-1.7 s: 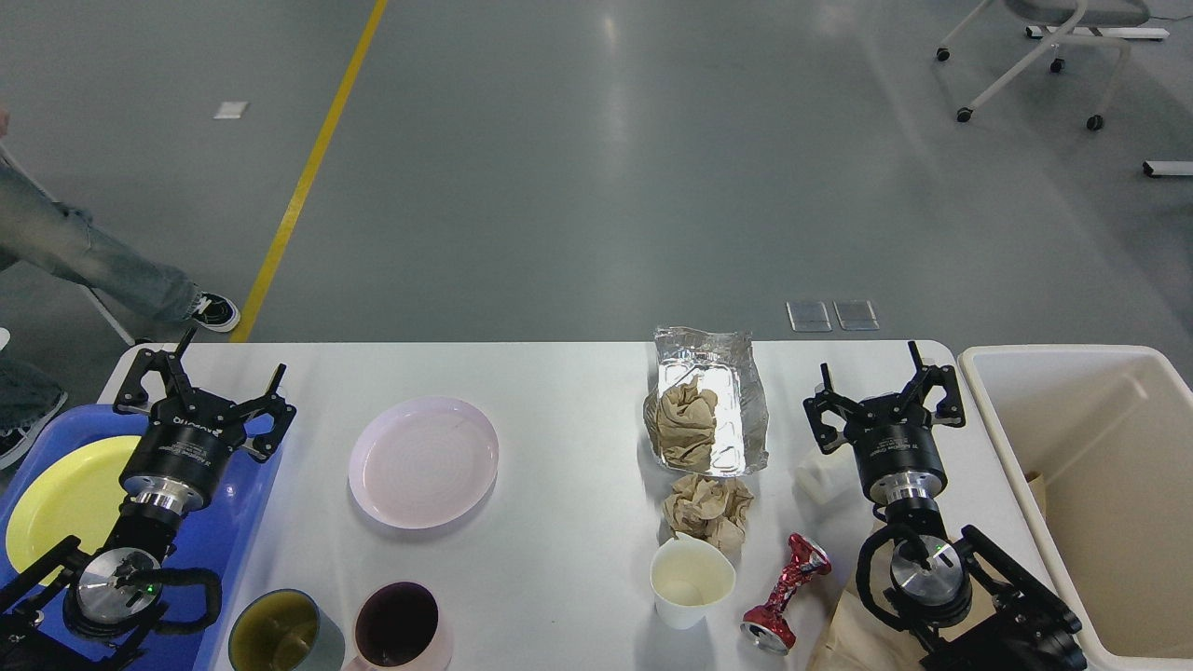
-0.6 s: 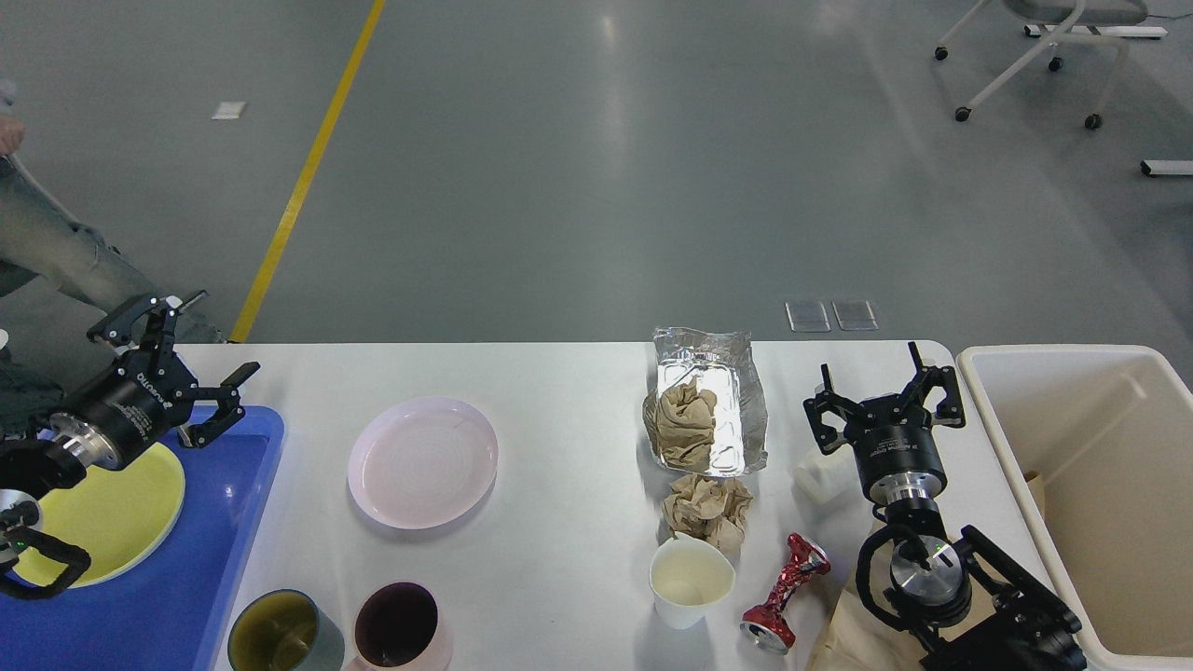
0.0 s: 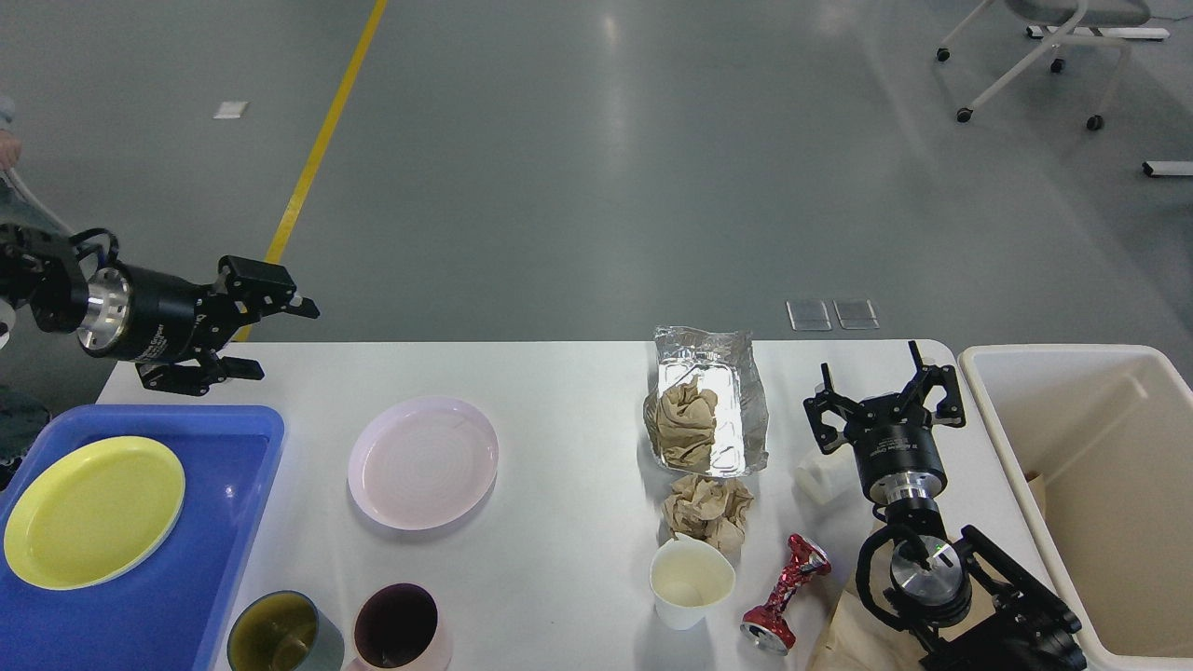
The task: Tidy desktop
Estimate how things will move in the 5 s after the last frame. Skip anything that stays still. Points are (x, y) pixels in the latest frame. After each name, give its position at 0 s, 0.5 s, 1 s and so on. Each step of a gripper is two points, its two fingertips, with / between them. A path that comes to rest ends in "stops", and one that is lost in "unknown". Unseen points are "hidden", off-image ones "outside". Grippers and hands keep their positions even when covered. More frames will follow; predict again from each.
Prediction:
pink mug: (401, 634) (401, 634) (401, 634) (401, 634) (401, 634) (401, 634) (401, 634) (400, 632) (382, 601) (340, 514) (293, 459)
robot's left gripper: (319, 318)/(265, 371) (403, 358)/(317, 381) (315, 414)/(193, 409) (325, 421)/(195, 416) (335, 525)/(236, 523) (395, 587)/(320, 563) (396, 620)/(346, 594) (376, 603)/(368, 600) (363, 597)/(360, 595) (289, 489)/(289, 489) (277, 422)/(277, 422)

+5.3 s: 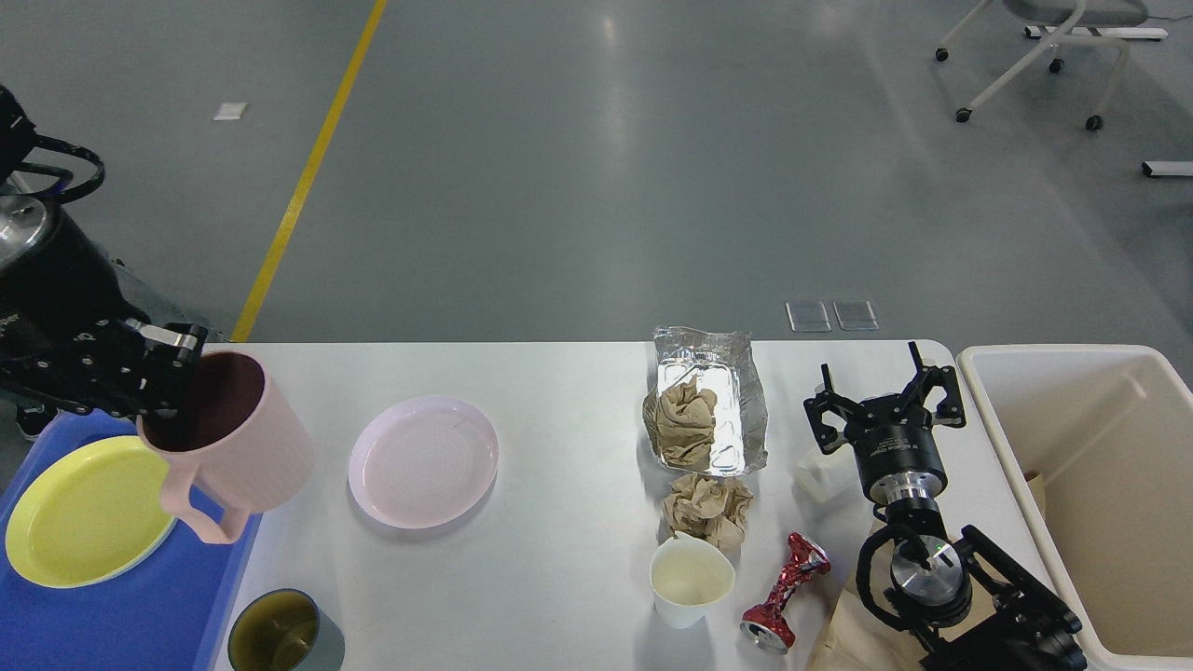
pink mug: (226, 440) (150, 516) (103, 606) (108, 617) (124, 622) stops
robot's left gripper: (178, 425)/(178, 425) (41, 521)/(39, 522) (50, 614)/(48, 614) (55, 625)/(53, 625) (116, 604)/(22, 632) (103, 605)/(8, 648) (94, 447)/outside (232, 321)/(102, 337) (290, 314)/(150, 330) (319, 369)/(201, 387) (220, 546)/(128, 537)

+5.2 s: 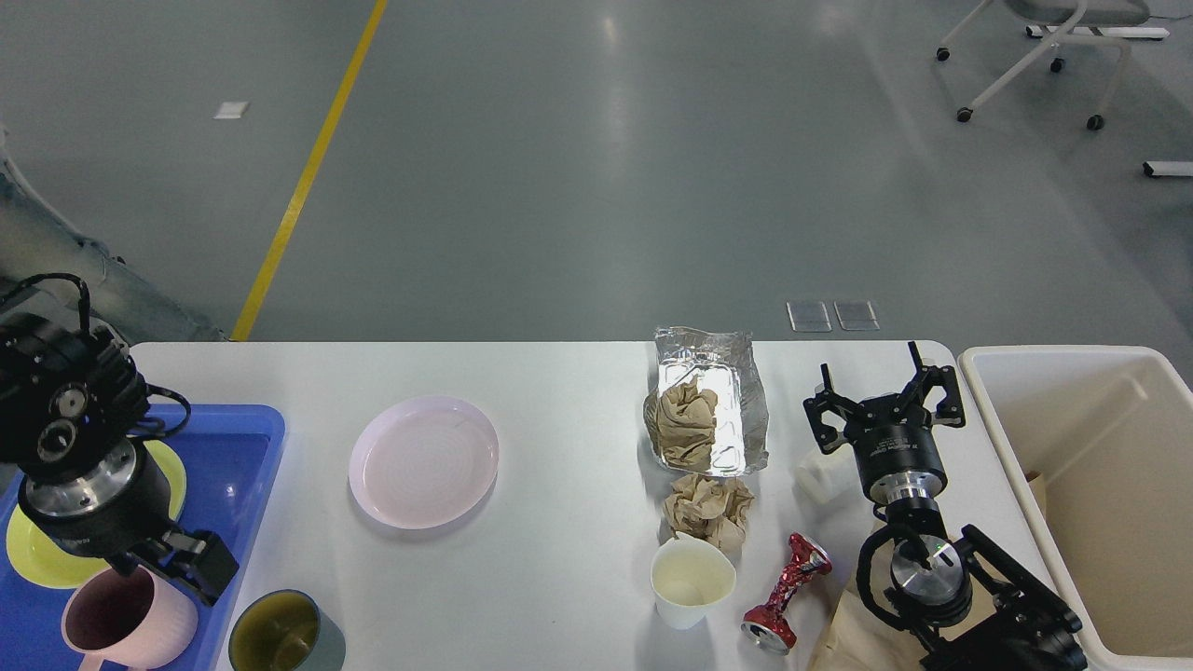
dark teal mug: (285, 637) (285, 637) (285, 637) (279, 634) (249, 582) (227, 492) (168, 474) (73, 486) hidden (3, 633) (11, 624)
robot's left gripper: (212, 586)/(136, 562) (271, 604)/(209, 575) (273, 629)/(247, 616) (249, 642)/(249, 642) (208, 582)/(208, 582) (181, 463)/(181, 463) (131, 463)/(131, 463) outside outside outside outside

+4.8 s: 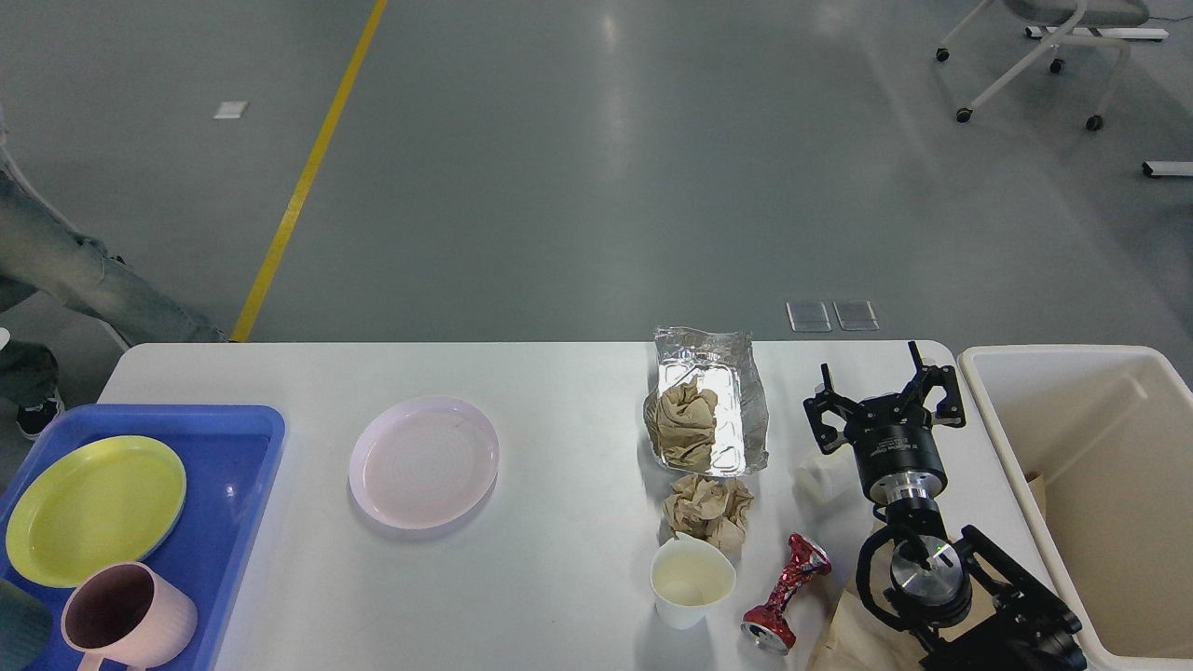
robot's left gripper: outside outside outside (173, 319)/(65, 344) (256, 283)/(123, 297) (325, 289)/(197, 309) (404, 358)/(286, 373) (390, 330)/(278, 353) (320, 434)/(225, 450) (333, 491)/(253, 513) (389, 483)/(322, 511)

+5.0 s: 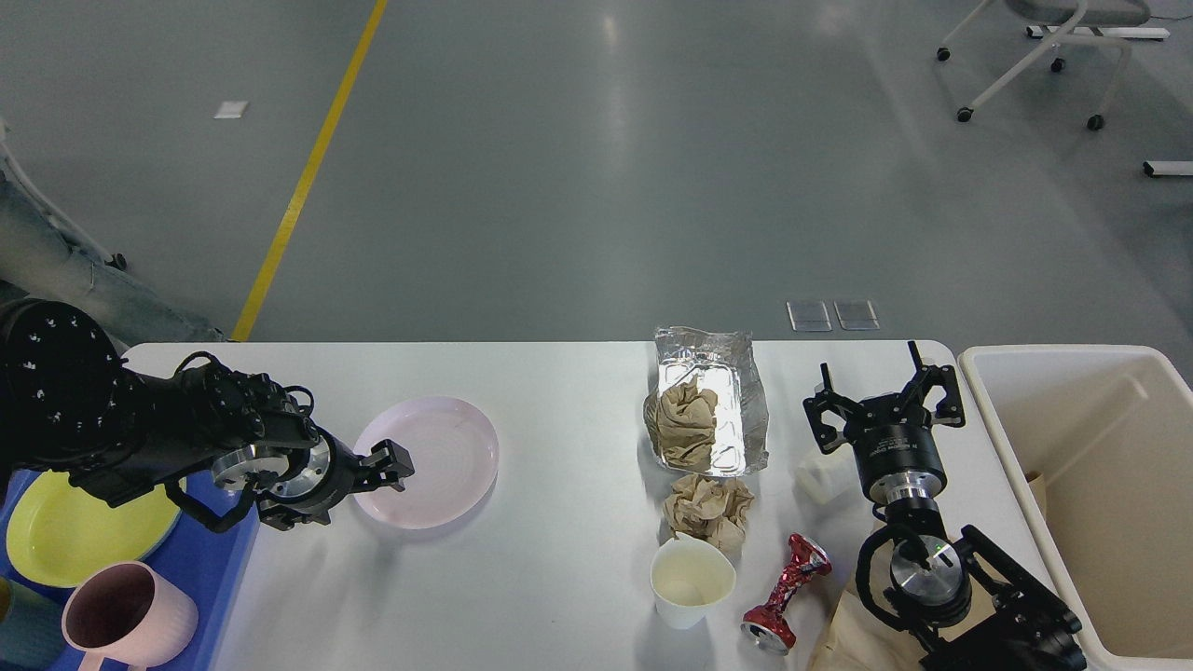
pink plate: (425, 462) (425, 462) (425, 462) (428, 464) (441, 475) (443, 463) (404, 424) (360, 389) (298, 371) (137, 402) (70, 456)
robot's left gripper: (389, 484)/(323, 512) (390, 490)/(346, 517) (383, 508)/(356, 528) (378, 515)/(366, 527) (381, 529)/(381, 529) (376, 515)/(376, 515) (295, 468)/(295, 468) (266, 394)/(266, 394) (172, 400)/(172, 400) (15, 434)/(15, 434) outside

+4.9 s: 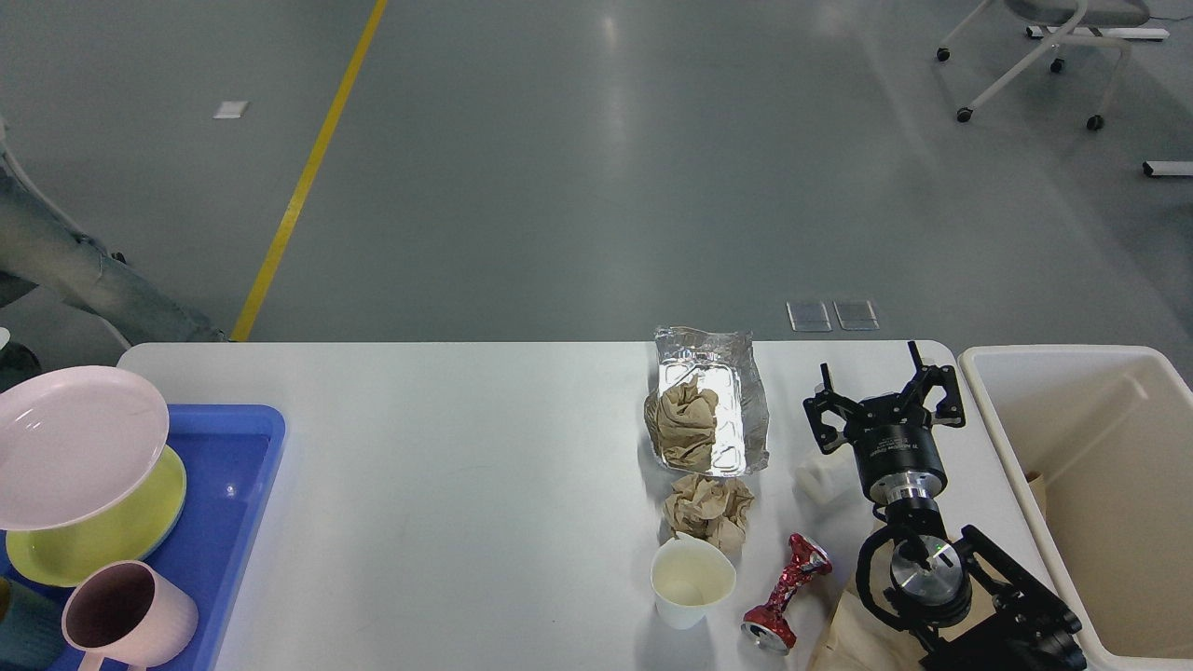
pink plate: (71, 447) (69, 482) (80, 492) (91, 506) stops
robot's left gripper: outside outside outside (5, 496)/outside outside (82, 163)/(120, 243) (190, 191)/(255, 254) (179, 277)/(247, 330) (139, 303)/(221, 345) (140, 282)/(223, 321) (166, 297)/(246, 331)

